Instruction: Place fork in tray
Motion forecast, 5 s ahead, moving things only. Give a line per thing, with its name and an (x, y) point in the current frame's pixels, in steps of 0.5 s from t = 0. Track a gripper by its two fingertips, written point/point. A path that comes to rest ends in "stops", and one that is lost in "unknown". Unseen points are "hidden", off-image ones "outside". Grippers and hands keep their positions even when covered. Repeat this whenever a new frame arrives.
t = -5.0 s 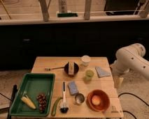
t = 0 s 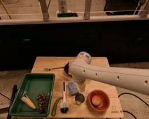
robot's right gripper: (82, 92)/(73, 76) (79, 93)/(69, 78) (76, 95)/(67, 80) (75, 96)/(65, 83) (70, 93)/(63, 84) (72, 86)/(62, 74) (70, 82)/(62, 70) (69, 79)/(62, 66) (67, 75)/(62, 62) (64, 72)/(59, 60) (64, 73)/(58, 61)

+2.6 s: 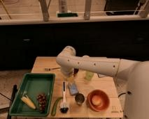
robot's right gripper: (71, 85)/(62, 73) (70, 81)/(62, 69) (69, 78)/(62, 65) (66, 74)/(61, 61) (64, 73)/(59, 60) (64, 73)/(58, 61) (63, 73)/(58, 61) (63, 73)/(58, 62) (63, 74)/(58, 62) (62, 74)/(57, 63) (60, 71)/(54, 60)

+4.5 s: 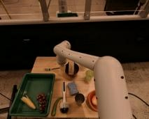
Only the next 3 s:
robot's right gripper: (62, 74)/(57, 63) (60, 71)/(54, 60) (57, 71)/(51, 61) (55, 73)/(49, 63) (56, 75)/(52, 67) (55, 72)/(54, 69) (55, 71)/(54, 70)

